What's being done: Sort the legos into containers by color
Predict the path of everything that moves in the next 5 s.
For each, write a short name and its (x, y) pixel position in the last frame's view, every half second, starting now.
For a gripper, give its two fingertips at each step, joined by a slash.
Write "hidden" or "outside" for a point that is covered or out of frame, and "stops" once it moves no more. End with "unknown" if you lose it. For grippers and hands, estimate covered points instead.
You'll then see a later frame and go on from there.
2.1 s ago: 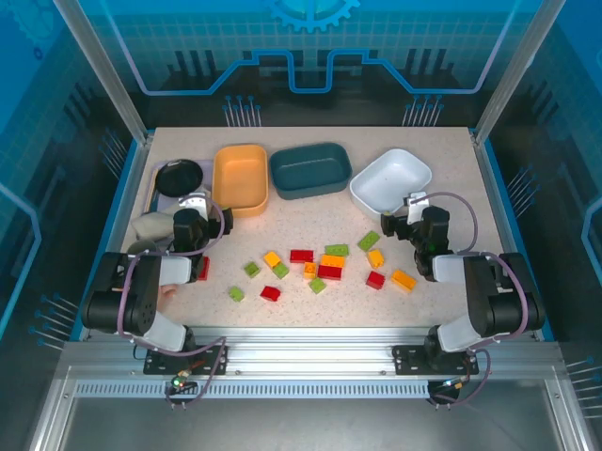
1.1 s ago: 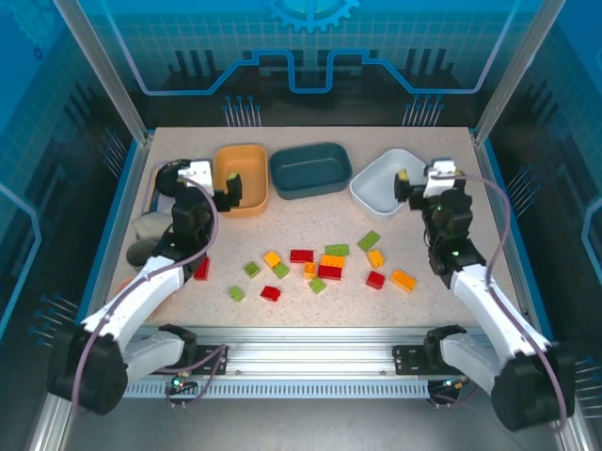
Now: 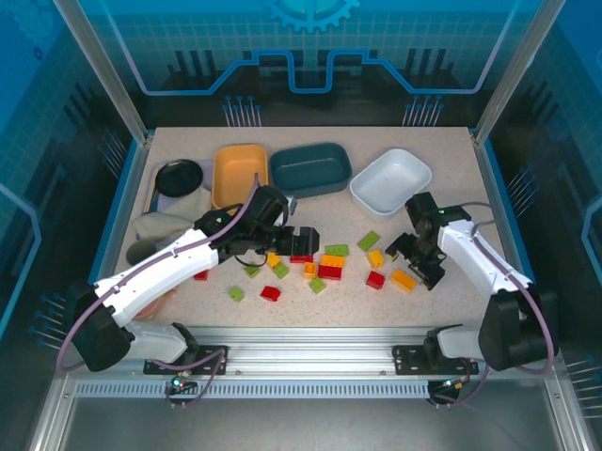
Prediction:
long orange lego brick: (404, 280) (404, 280) (404, 281) (403, 196) (388, 183) (386, 188) hidden (386, 188) stops
small green lego brick: (236, 294) (236, 294) (236, 294) (236, 294) (236, 294) (236, 294) (236, 294) (236, 290) (235, 279) (233, 249) (231, 219)
robot's left gripper: (282, 243)/(314, 244) (296, 245)/(327, 245) (300, 245)/(330, 244) (298, 205)/(327, 197) (290, 197)/(317, 183) (267, 207)/(294, 190) (220, 296)/(243, 277) (229, 298)/(243, 287) (231, 280)/(236, 276) (233, 195)/(238, 191) (233, 198)/(249, 187)
robot's right gripper: (395, 260)/(420, 282) (390, 272)/(417, 290) (394, 278)/(412, 290) (392, 195)/(412, 205) (377, 183)/(395, 190) (368, 167)/(394, 174) (309, 271)/(330, 255) (301, 280)/(319, 261) (299, 264)/(318, 246) (307, 197)/(332, 193) (342, 208)/(370, 212)

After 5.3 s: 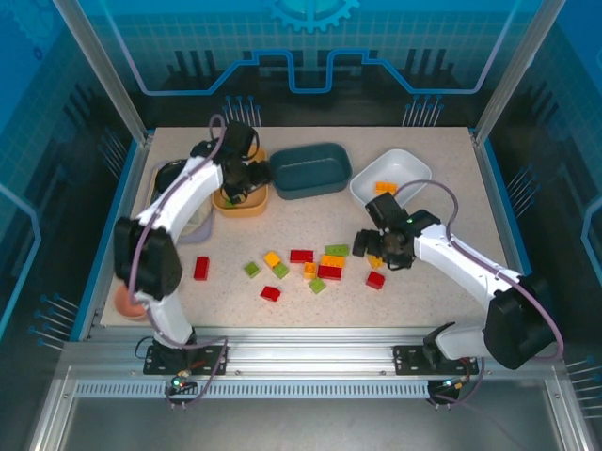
small green lego brick: (229, 201) hidden hidden (229, 201) (229, 201) (229, 201) (229, 201) (230, 204) (232, 212) (233, 215) hidden
small red lego brick: (375, 280) (375, 280) (375, 272) (316, 179) (315, 174) (315, 170) (316, 171) (321, 176) (326, 183) stops
orange container: (240, 180) (240, 180) (240, 180) (240, 180) (240, 180) (240, 180) (240, 180) (240, 184) (242, 190) stops
dark teal container: (310, 171) (310, 171) (310, 171) (310, 171) (310, 171) (311, 171) (311, 172) (316, 176) (320, 182) stops
robot's left gripper: (246, 196)/(269, 183) (267, 246)/(292, 235) (270, 237)/(295, 226) (249, 189)/(270, 172) (244, 191)/(264, 175) (246, 186)/(265, 173) (253, 183)/(270, 173) (264, 189)/(273, 184) (269, 206)/(277, 203) (257, 190)/(278, 182) (246, 238)/(270, 228)
robot's right gripper: (362, 250)/(393, 258) (367, 273)/(390, 283) (370, 267)/(383, 272) (311, 180)/(324, 180) (307, 172)/(330, 171) (344, 161)/(370, 166) (343, 179)/(364, 185) (346, 186)/(361, 190) (353, 198)/(368, 201) (367, 200)/(388, 204) (359, 239)/(383, 243)

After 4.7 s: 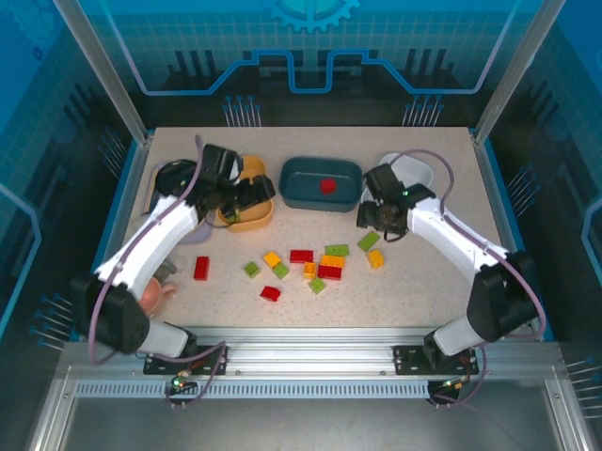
small green lego brick: (252, 270) (252, 270) (251, 268) (247, 250) (244, 191) (248, 201) hidden hidden hidden hidden (248, 201)
small orange lego brick: (375, 258) (375, 258) (375, 258) (375, 258) (375, 258) (375, 258) (375, 258) (380, 245) (394, 204) (397, 204) (399, 208)
robot's left gripper: (246, 204)/(271, 193) (238, 259)/(260, 247) (241, 278)/(258, 265) (243, 249)/(251, 244) (242, 193)/(250, 188) (238, 193)/(258, 180) (274, 249)/(299, 241) (281, 246)/(305, 237) (293, 230)/(318, 221) (294, 224)/(320, 215) (202, 255)/(229, 241)
robot's right gripper: (366, 220)/(390, 224) (331, 243)/(354, 240) (303, 254)/(323, 245) (301, 248)/(321, 240) (292, 216)/(315, 212) (314, 224)/(339, 220) (368, 256)/(394, 255) (369, 257)/(381, 255) (388, 204)/(397, 205) (388, 202)/(405, 204) (324, 192)/(344, 188)

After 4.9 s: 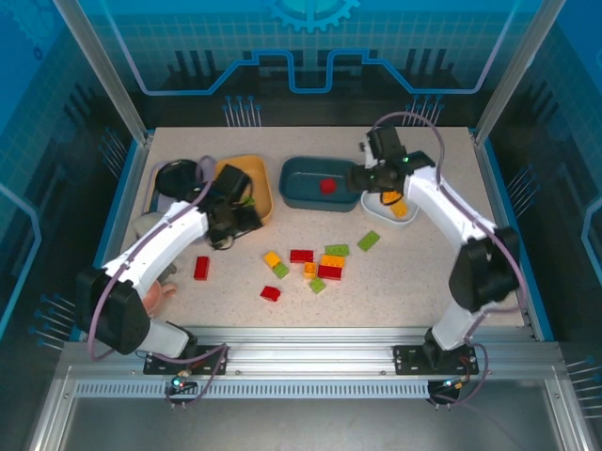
long red lego brick: (201, 268) (201, 268) (207, 268) (227, 251) (279, 192) (305, 187) stops
robot's left gripper: (227, 240)/(254, 227) (187, 268)/(214, 255) (201, 272)/(219, 264) (216, 266)/(226, 261) (281, 189)/(290, 186) (294, 188)/(312, 183) (275, 181)/(299, 172) (223, 260)/(247, 245) (223, 262)/(246, 247) (228, 259)/(251, 244) (239, 254)/(261, 239)
robot's right gripper: (351, 184)/(373, 183) (288, 244)/(304, 236) (287, 243)/(304, 235) (293, 236)/(310, 229) (339, 198)/(358, 203) (355, 211)/(374, 218) (367, 233)/(389, 236) (309, 266)/(331, 252) (324, 252)/(354, 255) (320, 256)/(350, 261) (325, 262)/(346, 266)

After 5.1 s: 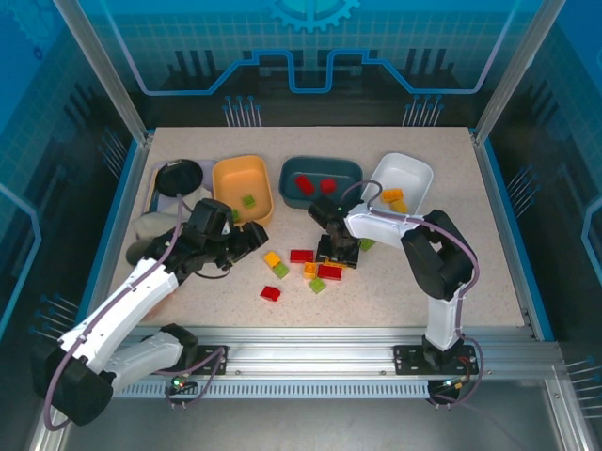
long orange lego brick: (335, 262) (363, 216) (400, 172) (390, 175) stops
long green lego brick: (369, 241) (369, 241) (369, 241) (369, 241) (369, 241) hidden hidden hidden hidden (244, 190) (244, 190)
robot's left gripper: (243, 253)/(264, 238) (264, 233)/(284, 220) (304, 211)/(325, 201) (331, 222)/(354, 222) (357, 238)/(378, 247) (357, 241)/(369, 247) (343, 237)/(352, 240) (254, 180)/(264, 177) (238, 195)/(251, 189) (223, 190)/(244, 176) (194, 255)/(214, 234)
robot's right gripper: (326, 262)/(345, 266) (351, 215)/(372, 219) (390, 169)/(407, 176) (385, 156)/(407, 163) (403, 227)/(426, 236) (407, 249)/(429, 260) (396, 246)/(416, 253) (323, 238)/(343, 235) (313, 231)/(334, 227) (281, 281)/(298, 260) (270, 305)/(282, 283)

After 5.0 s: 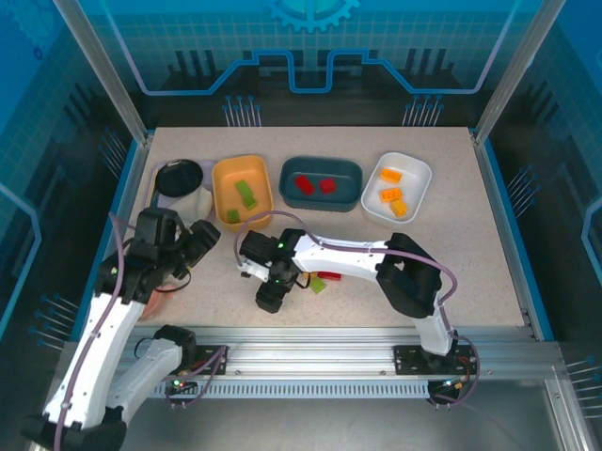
small orange lego brick: hidden hidden (272, 259) (272, 259) (272, 259) (272, 259) hidden hidden hidden (405, 175) (409, 183)
robot's left gripper: (194, 256)/(214, 234) (194, 263)/(212, 241) (226, 245)/(245, 228) (248, 232)/(268, 216) (243, 239)/(264, 223) (217, 255)/(237, 238) (204, 281)/(222, 262) (220, 272)/(238, 253) (282, 222)/(302, 208) (291, 220)/(312, 208) (279, 232)/(302, 219)
robot's right gripper: (270, 305)/(282, 283) (271, 299)/(277, 290) (301, 219)/(309, 214) (322, 195)/(330, 194) (317, 195)/(335, 191) (278, 243)/(297, 228) (266, 268)/(281, 253) (275, 254)/(282, 247) (392, 182)/(402, 182) (403, 173)/(413, 174) (388, 168)/(408, 169)

